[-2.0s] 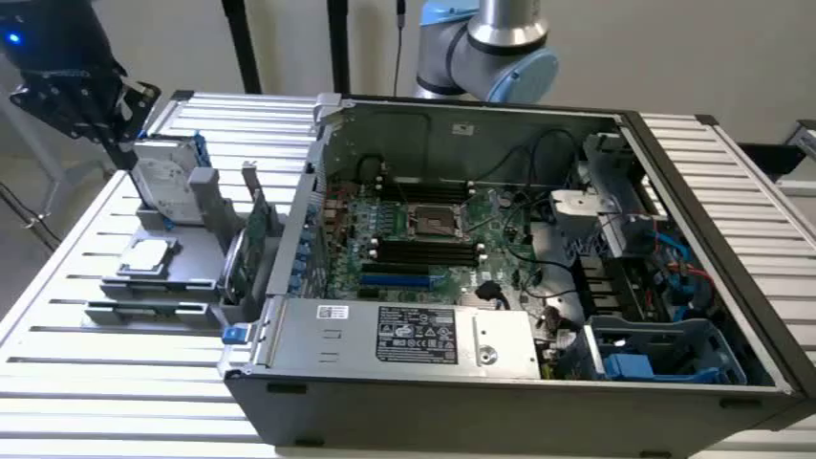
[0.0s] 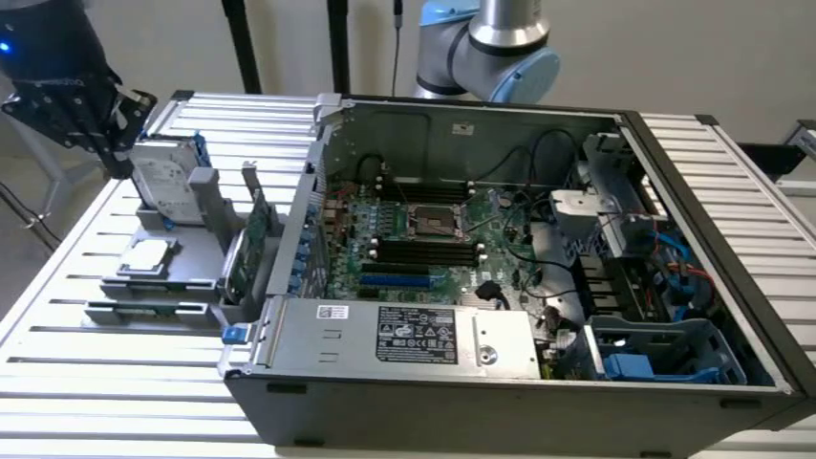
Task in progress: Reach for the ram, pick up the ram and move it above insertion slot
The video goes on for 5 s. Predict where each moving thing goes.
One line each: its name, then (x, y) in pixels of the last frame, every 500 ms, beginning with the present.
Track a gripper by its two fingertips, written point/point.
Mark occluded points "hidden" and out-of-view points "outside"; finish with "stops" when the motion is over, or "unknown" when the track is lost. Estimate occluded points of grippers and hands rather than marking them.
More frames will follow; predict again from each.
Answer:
gripper: (126, 176)/(126, 176) (121, 191)/(120, 191) (119, 208)/(119, 208) (120, 215)/(119, 215) stops

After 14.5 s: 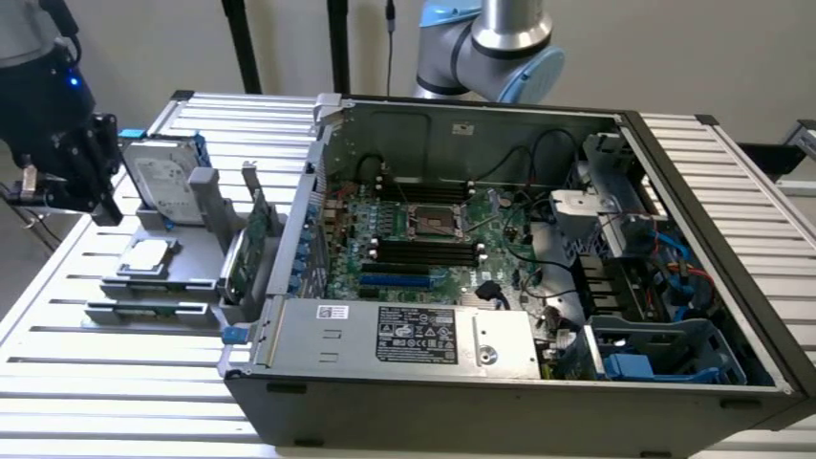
gripper: (113, 224)/(112, 225) (112, 224)/(112, 224) (112, 224)/(112, 224) (115, 219)/(109, 230) (118, 213)/(105, 236) (121, 218)/(106, 246) (121, 230)/(106, 259) (125, 239)/(110, 268) (132, 245)/(118, 274) (135, 251)/(122, 280) (138, 256)/(126, 285)

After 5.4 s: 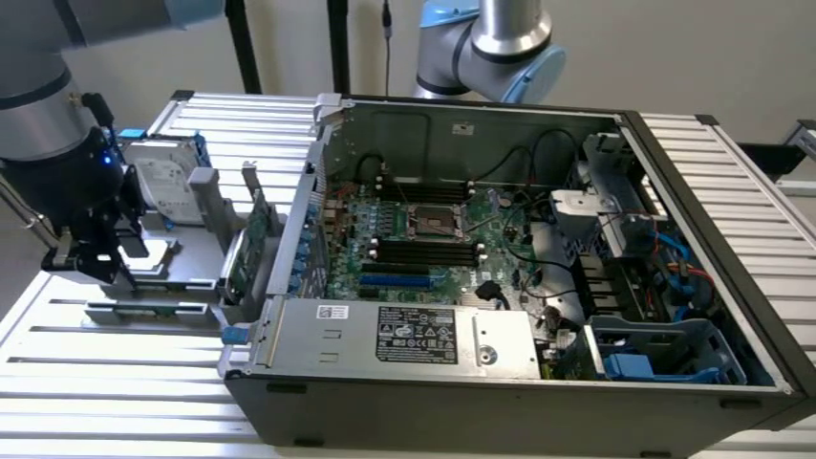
gripper: (141, 261)/(128, 290) (143, 267)/(131, 296) (146, 273)/(134, 302) (148, 278)/(137, 307) (151, 284)/(140, 312) (154, 288)/(143, 317) (157, 293)/(146, 321) (159, 298)/(149, 326) (161, 301)/(151, 330) (161, 302)/(151, 328) (158, 311)/(155, 320)

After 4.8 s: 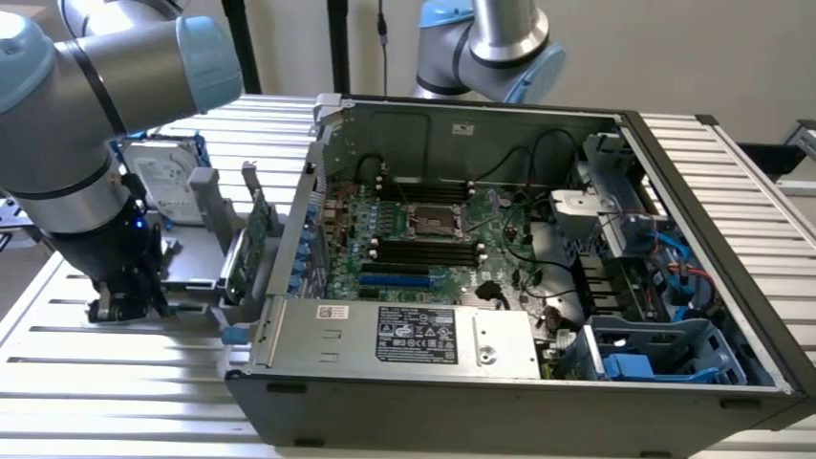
green RAM stick: (150, 311) (150, 311) (150, 311) (150, 311) (150, 311) (150, 311) (150, 310) (149, 307) (147, 303) (143, 292) (139, 282)
gripper: (159, 309)/(154, 322) (157, 313)/(156, 318) (157, 314)/(156, 317) (157, 314)/(156, 317) (157, 314)/(156, 316) (157, 313)/(156, 316) (157, 313)/(156, 316) (156, 310)/(155, 313) (154, 305)/(153, 308) (150, 298)/(149, 301) (145, 288)/(144, 291)

